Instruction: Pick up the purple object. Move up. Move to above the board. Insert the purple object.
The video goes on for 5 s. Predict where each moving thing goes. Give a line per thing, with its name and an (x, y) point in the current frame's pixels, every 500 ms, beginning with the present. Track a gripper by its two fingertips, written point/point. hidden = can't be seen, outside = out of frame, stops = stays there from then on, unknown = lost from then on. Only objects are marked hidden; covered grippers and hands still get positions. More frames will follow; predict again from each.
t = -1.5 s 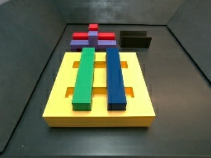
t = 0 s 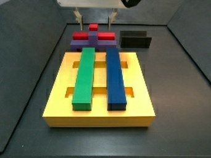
purple three-pronged block: (93, 46) (93, 46) (93, 46) (93, 45) (91, 45) (91, 45) (92, 44) (90, 35) (86, 0) (95, 0) (101, 4)
robot gripper: (82, 30)/(109, 30) (80, 33)/(107, 34) (78, 36)/(105, 37) (79, 38)/(102, 39) (83, 38)/(98, 39) (85, 38)/(97, 39) (86, 38)/(98, 38) (83, 26)/(96, 26) outside outside outside

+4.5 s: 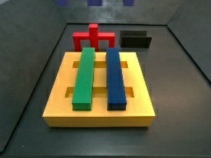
purple three-pronged block: (95, 0) (101, 4) (104, 26) (95, 49) (97, 57) (102, 62) (98, 66) (97, 71) (98, 73) (99, 74) (100, 75)
robot gripper: outside outside outside (82, 36)/(106, 36) (84, 46)/(108, 45) (90, 50)/(113, 49) (86, 55)/(108, 55) (86, 61)/(108, 62) (87, 63)/(108, 64) (89, 64)/(110, 64) (90, 65)/(111, 65)

